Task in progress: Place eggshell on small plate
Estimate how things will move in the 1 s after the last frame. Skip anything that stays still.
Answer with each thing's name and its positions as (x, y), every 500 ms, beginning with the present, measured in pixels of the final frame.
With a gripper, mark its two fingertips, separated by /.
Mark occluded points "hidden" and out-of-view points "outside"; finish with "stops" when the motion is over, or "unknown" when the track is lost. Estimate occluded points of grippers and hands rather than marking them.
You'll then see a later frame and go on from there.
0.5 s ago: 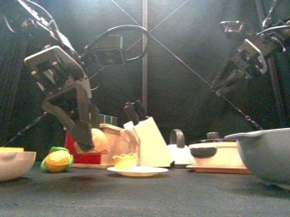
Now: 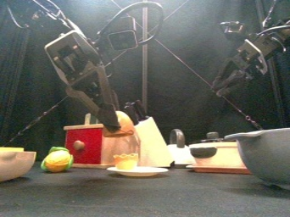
orange toy eggshell: (119, 125) (137, 137) (141, 158)
left gripper: (115, 130)/(120, 127) (136, 144)/(138, 140) (136, 145)/(139, 140)

